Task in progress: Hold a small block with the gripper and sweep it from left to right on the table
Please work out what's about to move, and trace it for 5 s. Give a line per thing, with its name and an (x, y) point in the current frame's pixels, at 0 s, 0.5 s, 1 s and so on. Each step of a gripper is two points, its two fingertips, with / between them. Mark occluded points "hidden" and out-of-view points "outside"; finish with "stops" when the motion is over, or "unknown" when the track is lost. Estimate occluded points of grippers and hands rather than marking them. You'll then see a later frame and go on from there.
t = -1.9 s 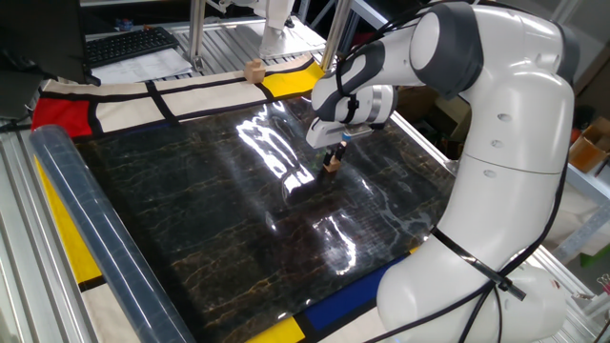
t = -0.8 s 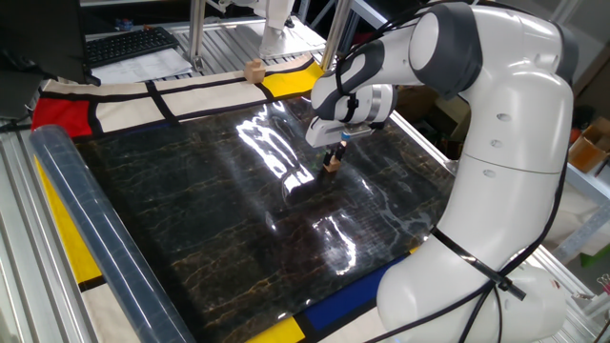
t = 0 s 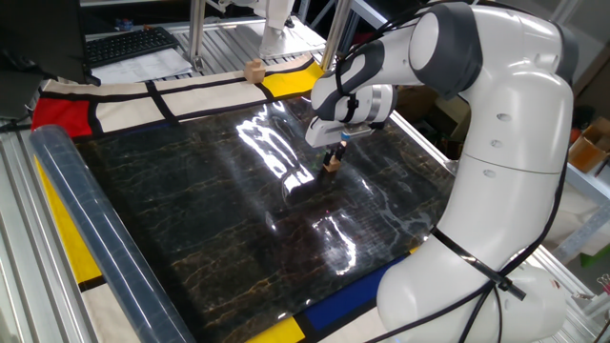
small wooden block: (333, 164) (333, 164) (331, 166) (330, 167) (329, 168) (329, 169) (329, 169) (329, 170) (327, 171) (324, 171) (318, 174)
gripper: (334, 162)/(328, 164) (334, 162)/(328, 164) (333, 164)/(327, 166) (332, 167)/(325, 169) (332, 167)/(325, 169) (332, 167)/(325, 169) (332, 167)/(325, 169) (331, 168)/(325, 171) (330, 169)/(324, 172) (327, 170)/(321, 172) (320, 172)/(314, 174)

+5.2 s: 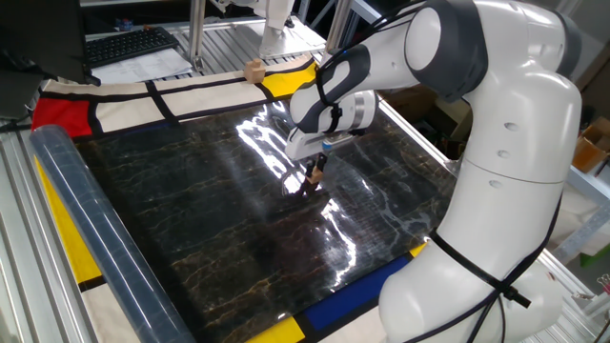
small wooden block: (315, 175) (315, 175) (320, 171) (322, 169) (321, 169) (309, 175) (295, 185) stops
gripper: (317, 173)/(310, 176) (315, 174)/(308, 177) (322, 169)/(316, 172) (323, 167)/(317, 169) (323, 166)/(317, 169) (315, 171)/(309, 173) (301, 179)/(294, 182) (295, 186)/(288, 188) stops

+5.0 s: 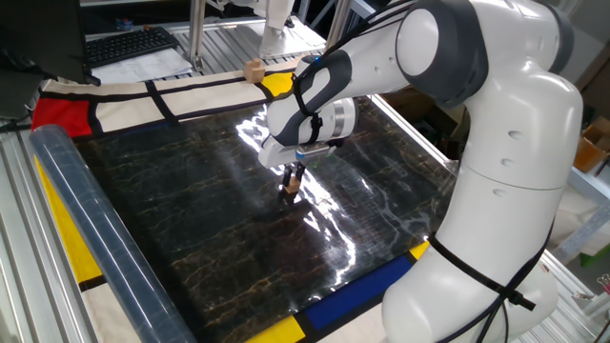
small wooden block: (293, 185) (293, 185) (289, 185) (285, 186) (268, 191) (269, 187) (272, 184) (276, 181) (271, 186) (266, 189) (258, 196)
gripper: (295, 183)/(288, 185) (295, 183)/(288, 185) (295, 182)/(288, 185) (287, 183)/(280, 186) (272, 187)/(264, 190) (270, 185)/(262, 188) (278, 180)/(271, 183) (279, 178)/(272, 181) (274, 183)/(266, 186) (267, 189)/(259, 192) (262, 193)/(254, 195)

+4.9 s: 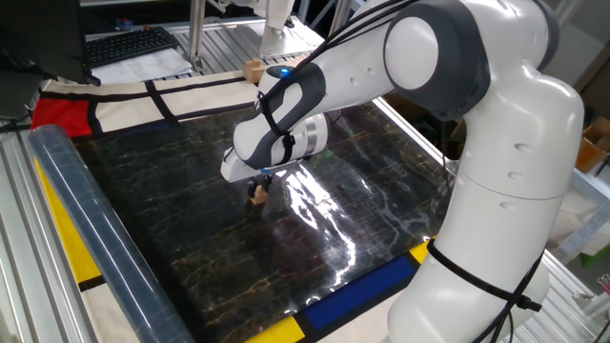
small wooden block: (258, 195) (255, 200) (252, 204) (250, 208) (258, 200) (259, 198) (259, 198) (258, 198) (252, 200) (239, 205) (234, 208)
gripper: (262, 193)/(254, 195) (259, 198)/(250, 200) (250, 206)/(241, 209) (257, 203)/(248, 206) (263, 196)/(255, 199) (262, 197)/(254, 199) (263, 196)/(255, 199) (263, 196)/(255, 199) (255, 197)/(247, 201) (242, 202)/(234, 205) (237, 205)/(228, 208)

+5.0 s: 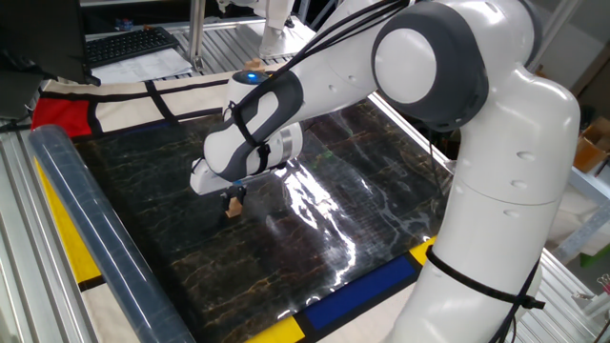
small wooden block: (234, 208) (237, 205) (245, 200) (248, 198) (240, 202) (231, 207) (220, 214) (211, 220) stops
gripper: (237, 205)/(228, 208) (238, 204)/(229, 207) (245, 199)/(237, 202) (254, 193)/(246, 196) (251, 195)/(243, 198) (232, 206)/(224, 209) (216, 216)/(206, 220) stops

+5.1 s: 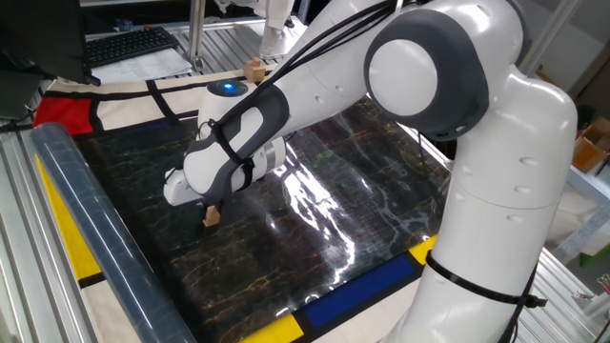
small wooden block: (212, 216) (214, 212) (220, 209) (227, 205) (228, 204) (230, 204) (235, 200) (234, 205) (233, 209) stops
gripper: (215, 213)/(206, 216) (216, 211)/(206, 214) (226, 204)/(217, 207) (230, 202)/(221, 205) (230, 201)/(221, 205) (230, 201)/(222, 205) (238, 197)/(230, 200) (238, 200)/(230, 203) (236, 207)/(228, 210) stops

